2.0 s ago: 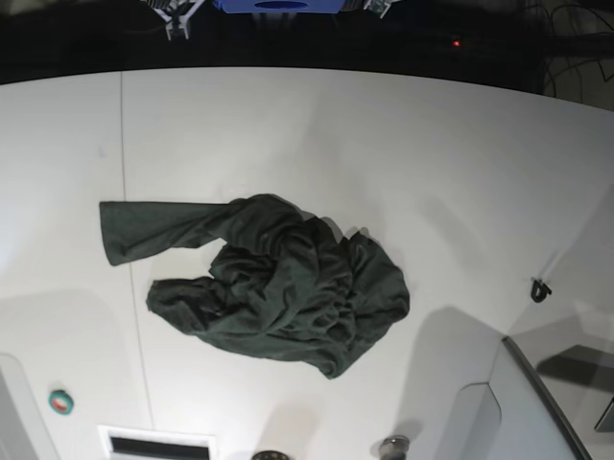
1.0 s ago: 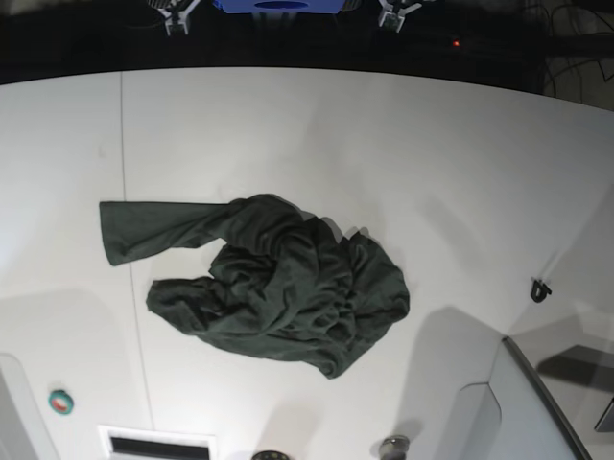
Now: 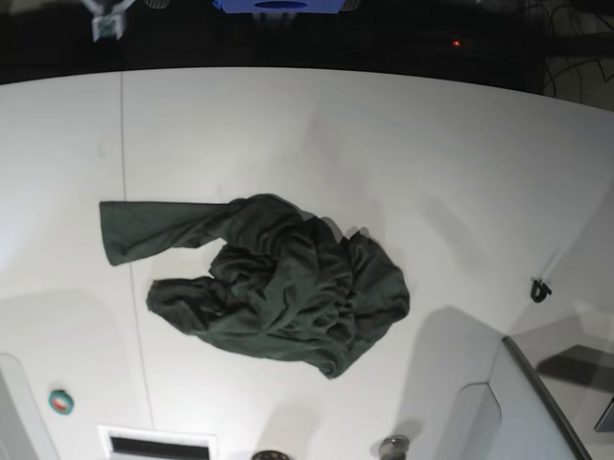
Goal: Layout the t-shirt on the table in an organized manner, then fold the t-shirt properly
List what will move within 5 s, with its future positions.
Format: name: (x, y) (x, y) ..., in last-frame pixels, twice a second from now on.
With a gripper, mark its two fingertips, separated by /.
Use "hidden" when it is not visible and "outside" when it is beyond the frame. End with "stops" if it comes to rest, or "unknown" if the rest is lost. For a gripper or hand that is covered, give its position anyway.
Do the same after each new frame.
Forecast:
dark green long-sleeved t-shirt: (282, 281) (282, 281) (282, 281) (282, 277) (282, 270) (284, 271) (291, 273) (314, 264) (322, 260) (297, 242) (251, 230)
robot's left gripper: outside (401, 138)/(396, 137) (454, 160)/(435, 157) (457, 156)/(438, 154) (418, 168)/(399, 164) (259, 208)/(241, 202) (321, 195)/(304, 188) (433, 179)/(416, 178) (481, 166)/(464, 166) (487, 163)/(470, 163) (464, 215)/(444, 216)
robot's right gripper: (138, 10)/(137, 10) (150, 187)/(103, 195) (121, 247)/(79, 247) (121, 220)/(113, 219) (129, 144)/(127, 144) (150, 171)/(105, 188) (155, 295)/(114, 306) (186, 312)/(146, 317) (169, 299)/(169, 299) (113, 227)/(111, 228) (79, 191)/(69, 193)

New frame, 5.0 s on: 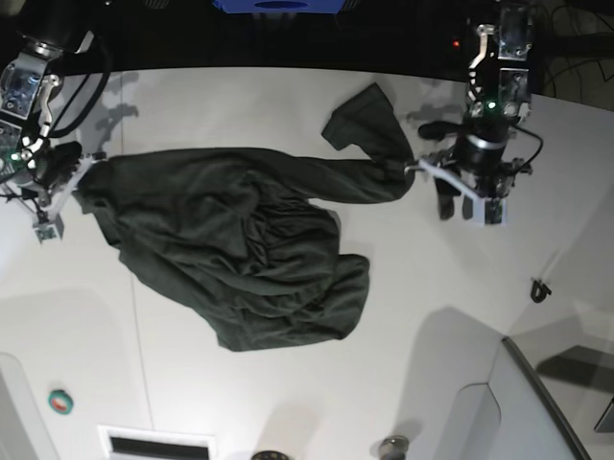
dark green long-sleeved t-shirt: (251, 230) (248, 230) (257, 218) stops
robot's left gripper: (464, 215)/(444, 216) (281, 233)/(263, 226) (319, 186)/(302, 177) (384, 197)/(366, 192) (434, 202)/(414, 199) (493, 165)/(474, 163) (461, 160)/(439, 156) (554, 139)/(553, 139) (557, 133)/(557, 133) stops
robot's right gripper: (79, 191)/(69, 193) (106, 246)/(72, 250) (147, 277)/(116, 278) (156, 278)/(125, 279) (107, 258)/(74, 252) (146, 153)/(112, 145) (199, 157)/(164, 162) (344, 187)/(309, 213) (382, 125)/(355, 154) (371, 139)/(366, 144) (363, 155)/(362, 156)

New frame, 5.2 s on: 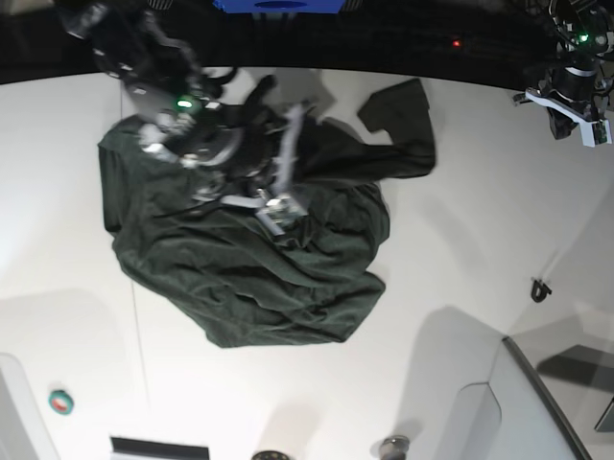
dark green long-sleeved t-shirt: (260, 217) (252, 219) (246, 221) (245, 221) (243, 229) (241, 233) (241, 234) (243, 237) stops
robot's left gripper: (560, 134)/(560, 134) (561, 135)/(561, 135) (560, 140)/(559, 140) (561, 140)/(560, 141) (558, 138)/(557, 138) (521, 144)/(520, 144) (517, 145)/(498, 145) (543, 132)/(522, 134) (573, 118)/(553, 121) (571, 123)/(551, 127) (567, 120)/(547, 124)
robot's right gripper: (305, 179)/(304, 180) (155, 265)/(151, 265) (307, 144)/(268, 170) (291, 144)/(286, 147) (268, 232)/(266, 233) (290, 178)/(245, 198) (342, 152)/(301, 173) (380, 152)/(376, 155) (444, 169)/(430, 187) (372, 153)/(355, 168) (443, 196)/(441, 200)

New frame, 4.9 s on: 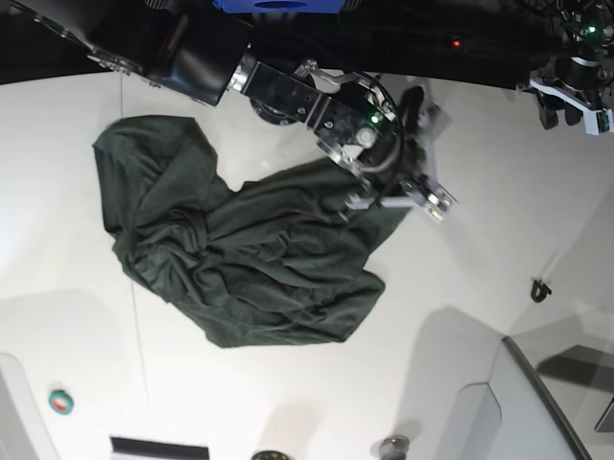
dark green long-sleeved t-shirt: (247, 239) (246, 242) (245, 244) (245, 244) (245, 244) (246, 244) (246, 244) (250, 241) (259, 237) (264, 236) (261, 203)
robot's left gripper: (569, 121)/(549, 125) (568, 125)/(548, 129) (507, 137)/(485, 136) (446, 212)/(422, 212) (410, 238)/(388, 241) (370, 239)/(349, 240) (362, 238)/(360, 238) (408, 188)/(406, 188) (459, 166)/(457, 166) (476, 169)/(474, 168) (527, 166)/(525, 165)
robot's right gripper: (422, 179)/(420, 182) (461, 215)/(459, 219) (411, 242)/(382, 272) (294, 246)/(255, 262) (214, 214)/(176, 224) (216, 212)/(177, 221) (136, 227)/(99, 222) (102, 171)/(71, 159) (141, 146)/(110, 137) (120, 162)/(117, 161) (47, 163)/(44, 162)

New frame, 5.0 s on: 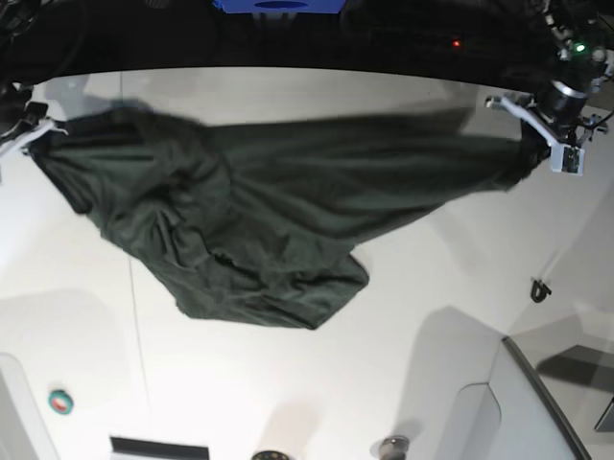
dark green long-sleeved t-shirt: (261, 200) (266, 188) (278, 206) (293, 258) (293, 258) (293, 258) (292, 258) (292, 262) (289, 271) (272, 277) (270, 277)
robot's left gripper: (529, 162)/(527, 162) (547, 131)/(545, 130) (571, 249)/(569, 249) (510, 346)/(451, 357) (522, 211)/(469, 220) (473, 143)/(442, 147) (427, 161)/(384, 165) (430, 191)/(428, 191) (467, 226)/(465, 226) (448, 305)/(446, 305) (456, 318)/(454, 319)
robot's right gripper: (47, 159)/(44, 158) (52, 117)/(49, 117) outside (125, 354)/(87, 359) (92, 240)/(52, 237) (111, 195)/(72, 192) (113, 205)/(73, 201) (102, 259)/(71, 244) (145, 213)/(109, 213) (254, 156)/(214, 179) (322, 149)/(287, 174)

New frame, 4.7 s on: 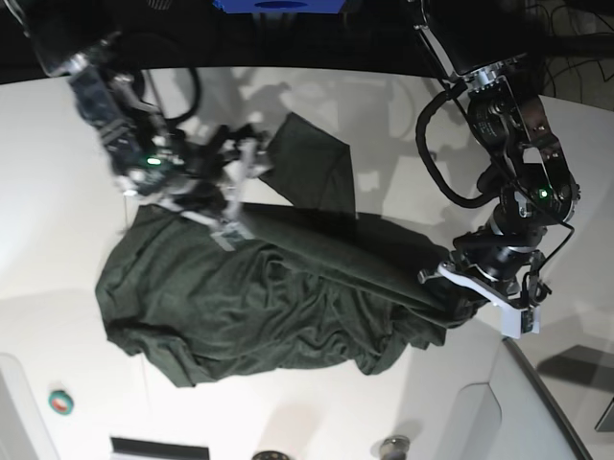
dark green long-sleeved t-shirt: (270, 278) (271, 276) (272, 274) (273, 270) (279, 258) (279, 245) (278, 237) (287, 240) stops
robot's left gripper: (458, 312)/(455, 313) (458, 316)/(456, 316) (461, 302)/(459, 302) (455, 261)/(453, 261) (466, 188)/(464, 188) (466, 166)/(464, 166) (466, 151)/(464, 151) (465, 149)/(463, 149) (468, 146)/(466, 146) (471, 143)/(469, 143) (478, 144)/(476, 144)
robot's right gripper: (278, 169)/(239, 192) (338, 156)/(312, 177) (255, 103)/(252, 105) (167, 106)/(164, 108) (42, 113)/(39, 113) outside outside (209, 357)/(206, 359) (208, 323)/(149, 336) (134, 278)/(97, 256) (117, 241)/(113, 238)

